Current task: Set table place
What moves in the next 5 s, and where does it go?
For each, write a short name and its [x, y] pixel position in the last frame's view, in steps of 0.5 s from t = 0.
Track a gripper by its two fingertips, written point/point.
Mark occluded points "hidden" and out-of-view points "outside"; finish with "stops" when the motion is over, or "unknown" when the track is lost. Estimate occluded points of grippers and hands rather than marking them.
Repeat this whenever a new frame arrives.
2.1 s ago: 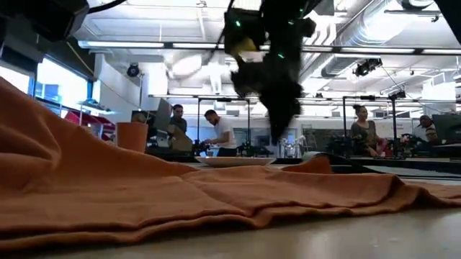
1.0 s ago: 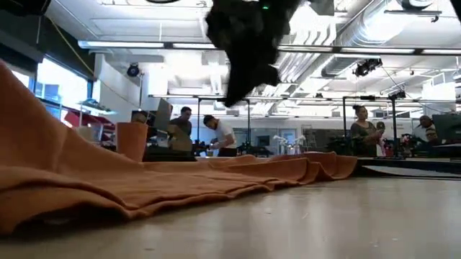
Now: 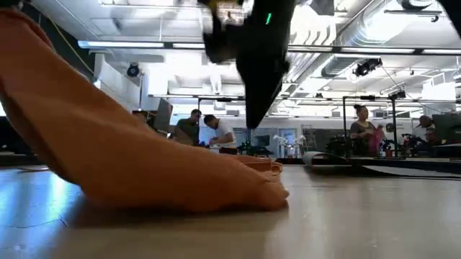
orange cloth napkin: [126, 147] [148, 153] [157, 149] [158, 144] [161, 141] [167, 135] [174, 133] [178, 148] [192, 153] [233, 157] [270, 170]
left gripper: [4, 13]/[11, 11] outside outside outside outside outside [89, 39]/[95, 37] [126, 87]/[130, 84] [145, 97]/[149, 94] [166, 109]/[171, 106] [165, 118]/[170, 115]
right gripper: [251, 129]/[254, 127] [182, 148]/[182, 142] [113, 146]/[110, 137] [121, 151]/[122, 144] [132, 161]/[137, 156] [183, 109]/[188, 105] [232, 69]/[236, 65] [235, 118]/[239, 116] [251, 114]/[255, 112] [278, 118]/[283, 115] [290, 131]/[299, 127]

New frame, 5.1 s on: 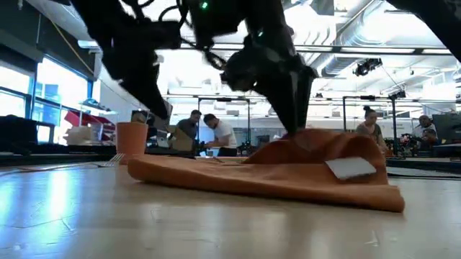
orange cloth napkin: [277, 173] [263, 179] [210, 180] [166, 185] [154, 188] [148, 188] [144, 189] [143, 189] [164, 168] [214, 147] [230, 156]
left gripper: [164, 120]/[169, 117] [152, 153]/[163, 153] [94, 147]/[105, 147] [73, 142]/[82, 141] [66, 165]/[81, 164] [76, 154]/[92, 154] [101, 149]/[118, 148] [100, 171]/[118, 170] [104, 148]/[113, 146] [116, 123]/[127, 123] [129, 152]/[142, 148]
right gripper: [292, 135]/[302, 129] [300, 70]/[296, 65] [286, 92]/[276, 78] [284, 148]/[276, 136] [309, 165]/[302, 161] [294, 137]/[286, 128] [248, 134]/[242, 121] [223, 178]/[223, 170] [242, 147]/[244, 142] [271, 100]/[271, 94] [276, 108]/[275, 102]

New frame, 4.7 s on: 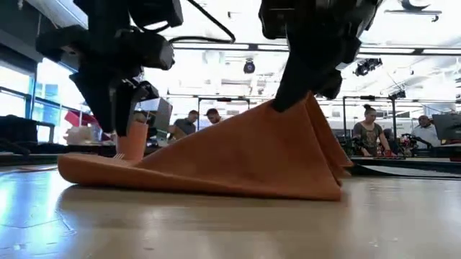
orange cloth napkin: [230, 157] [230, 155] [230, 157] [228, 116] [203, 142] [190, 171] [192, 171] [189, 172] [187, 168] [197, 155] [193, 159]
left gripper: [107, 133]/[122, 137] [143, 165]/[156, 155] [131, 172]/[139, 170] [152, 110]/[158, 107] [73, 111]/[94, 107] [69, 130]/[91, 126] [139, 124]/[147, 120] [121, 83]/[128, 80] [111, 63]/[117, 60] [118, 75]/[124, 71] [123, 119]/[129, 115]
right gripper: [277, 112]/[277, 105] [276, 105]/[274, 99] [280, 104]/[279, 98] [278, 76]/[277, 71] [292, 139]/[286, 128] [302, 166]/[291, 152] [300, 139]/[291, 128] [294, 158]/[289, 151] [283, 154]/[280, 149] [263, 111]/[260, 105] [259, 118]/[256, 112]

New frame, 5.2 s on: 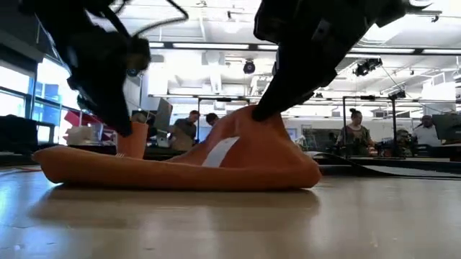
orange cloth napkin: [191, 160] [193, 160] [184, 158] [178, 149] [173, 142] [170, 144] [147, 128] [128, 146] [120, 171] [119, 176] [119, 176]
left gripper: [125, 137]/[131, 133] [115, 163]/[128, 162] [165, 114]/[171, 110] [138, 90]/[144, 85] [102, 78]/[109, 73] [102, 83]/[109, 78] [77, 33]/[89, 29] [45, 75]/[57, 72] [12, 128]/[16, 125] [50, 150]/[55, 148] [128, 171]/[140, 171]
right gripper: [257, 121]/[254, 115] [259, 122]/[256, 117] [291, 146]/[288, 142] [291, 148]/[286, 144] [284, 156]/[281, 147] [281, 153]/[279, 147] [268, 105]/[265, 99] [243, 125]/[239, 121] [229, 148]/[220, 141] [257, 120]/[248, 113] [302, 77]/[298, 73]

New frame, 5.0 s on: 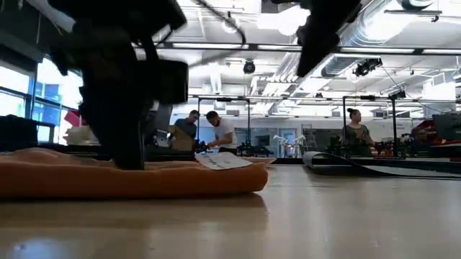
orange cloth napkin: [119, 176] [70, 172] [35, 167] [33, 164] [32, 164] [32, 164] [32, 164] [33, 164] [40, 166] stops
silver fork: hidden hidden [71, 165] [77, 165] [78, 165] [59, 159] [34, 150] [15, 151] [22, 156] [26, 157] [27, 157]
left gripper: [128, 171]/[140, 171] [53, 166]/[61, 165] [17, 151]/[21, 150] [67, 117]/[74, 117] [80, 149]/[88, 149] [63, 155]/[72, 155] [37, 150]/[44, 150] [11, 152]/[21, 152] [13, 158]/[25, 158] [15, 158]/[31, 157] [21, 141]/[52, 132]
right gripper: [302, 77]/[298, 73] [308, 76]/[304, 73] [306, 73]/[302, 69] [289, 65]/[284, 61] [285, 67]/[280, 63] [283, 67]/[279, 63] [283, 65]/[278, 61] [283, 64]/[278, 61] [284, 67]/[279, 63] [289, 60]/[283, 55] [332, 42]/[318, 24]

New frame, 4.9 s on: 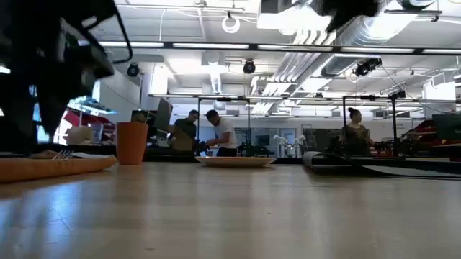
dark woven placemat: [389, 166] [389, 166] [389, 166] [346, 142] [364, 86] [314, 92] [274, 97] [274, 99] [274, 99] [254, 101] [242, 101]
left gripper: [20, 147]/[51, 137] [29, 98]/[61, 105] [32, 68]/[63, 84] [50, 63]/[76, 78] outside outside outside outside outside outside outside
right gripper: [331, 32]/[317, 12] [338, 110]/[326, 98] [341, 169]/[328, 155] [320, 113]/[317, 109] outside outside outside outside outside outside outside

